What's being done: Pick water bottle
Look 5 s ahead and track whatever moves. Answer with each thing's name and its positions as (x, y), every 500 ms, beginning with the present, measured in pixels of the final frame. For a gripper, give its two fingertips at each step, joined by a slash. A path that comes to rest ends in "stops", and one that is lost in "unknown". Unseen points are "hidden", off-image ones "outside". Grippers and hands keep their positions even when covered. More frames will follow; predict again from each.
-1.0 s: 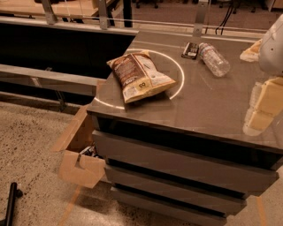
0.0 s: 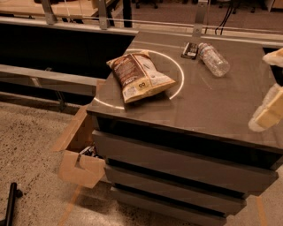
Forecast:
robot gripper: (252, 127)/(264, 59) (254, 119)/(280, 61) (251, 106)/(281, 59) (240, 104)/(275, 61) (229, 101)/(267, 62) (219, 97)/(259, 63) (209, 92)/(249, 62) (206, 84)/(246, 58) (203, 77)/(243, 56) (204, 74)/(234, 57) (205, 70)/(226, 58)

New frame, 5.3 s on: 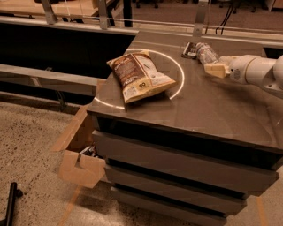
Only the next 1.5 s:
clear plastic water bottle: (210, 58) (210, 54) (211, 50) (213, 47)
robot gripper: (206, 68)/(221, 59) (208, 64)/(222, 55) (211, 59)/(225, 49) (214, 56)/(228, 45)

